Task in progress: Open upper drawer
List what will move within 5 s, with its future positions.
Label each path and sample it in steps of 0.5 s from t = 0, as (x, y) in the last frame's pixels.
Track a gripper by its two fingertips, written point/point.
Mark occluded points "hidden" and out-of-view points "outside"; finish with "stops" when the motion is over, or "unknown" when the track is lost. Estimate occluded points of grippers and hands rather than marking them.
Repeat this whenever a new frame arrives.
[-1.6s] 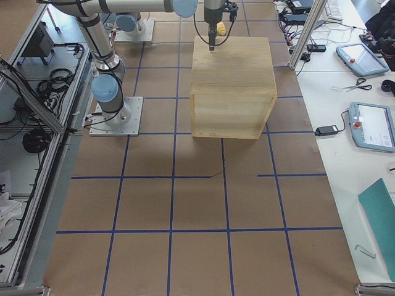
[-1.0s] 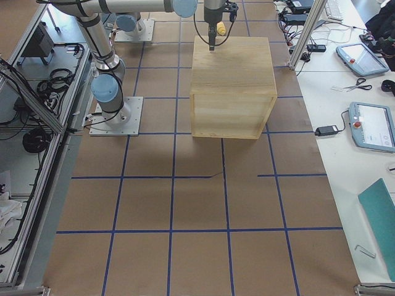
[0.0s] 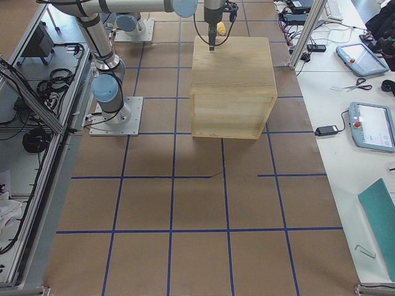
robot's left gripper: outside outside outside (217, 1)/(218, 8) (220, 12)/(220, 19) (226, 18)/(227, 26) (227, 25)/(230, 33) (227, 31)/(230, 38) (225, 36)/(228, 43) (224, 38)/(227, 45) (224, 40)/(227, 47)

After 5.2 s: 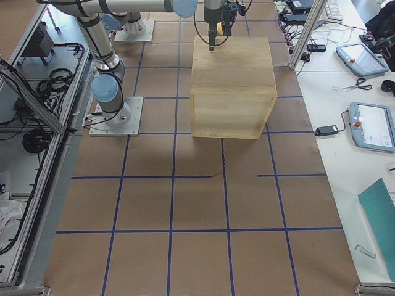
wooden upper drawer: hidden hidden hidden hidden (232, 56) (232, 53) (231, 49) (231, 46) (231, 43) (231, 40) (231, 38)
robot's left gripper: (224, 40)/(227, 47) (224, 41)/(227, 49) (225, 40)/(227, 48) (226, 37)/(229, 45) (227, 36)/(228, 45) (228, 32)/(230, 41) (229, 29)/(231, 38) (231, 25)/(233, 34) (231, 22)/(233, 32) (231, 21)/(234, 30) (232, 18)/(234, 27)

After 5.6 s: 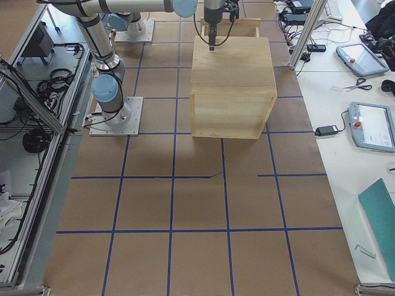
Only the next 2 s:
robot's left gripper: (232, 16)/(234, 25) (231, 14)/(233, 23) outside/(234, 8) outside outside

